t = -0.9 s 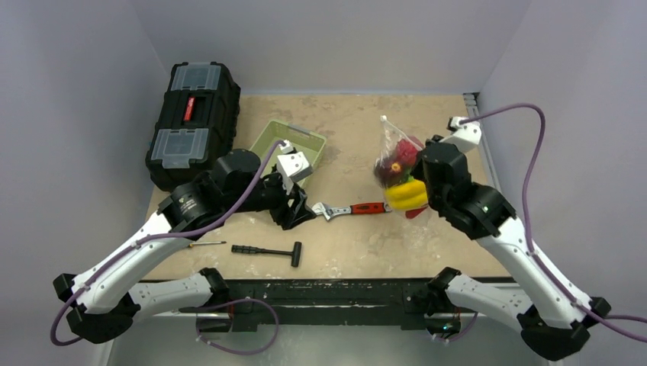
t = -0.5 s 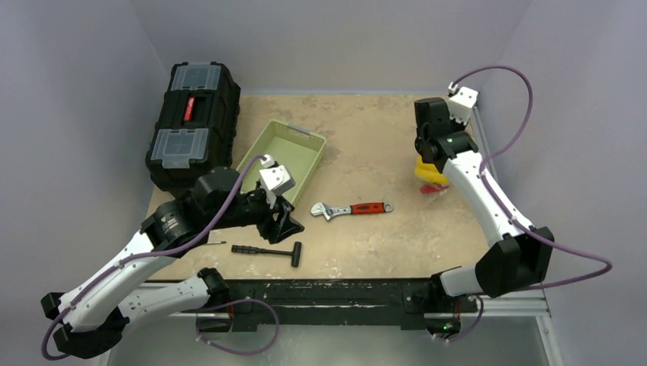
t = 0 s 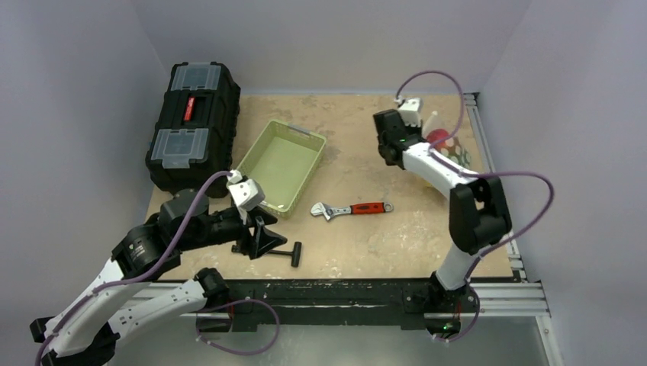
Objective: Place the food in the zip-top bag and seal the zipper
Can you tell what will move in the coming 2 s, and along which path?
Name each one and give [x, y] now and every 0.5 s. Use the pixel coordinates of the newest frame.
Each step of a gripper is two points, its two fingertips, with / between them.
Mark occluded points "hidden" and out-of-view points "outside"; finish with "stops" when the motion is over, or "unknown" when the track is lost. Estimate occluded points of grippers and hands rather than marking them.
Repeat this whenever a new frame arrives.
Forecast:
polka-dot zip-top bag of toy food: [443, 156] [422, 161] stops
robot's left gripper: [278, 220]/[287, 238] [261, 226]/[272, 243] [248, 218]/[263, 229] [219, 205]/[236, 214] [203, 193]/[221, 201]
robot's right gripper: [423, 142]/[424, 142] [365, 156]/[394, 154] [380, 144]/[415, 143] [441, 166]/[475, 164] [460, 165]/[494, 167]

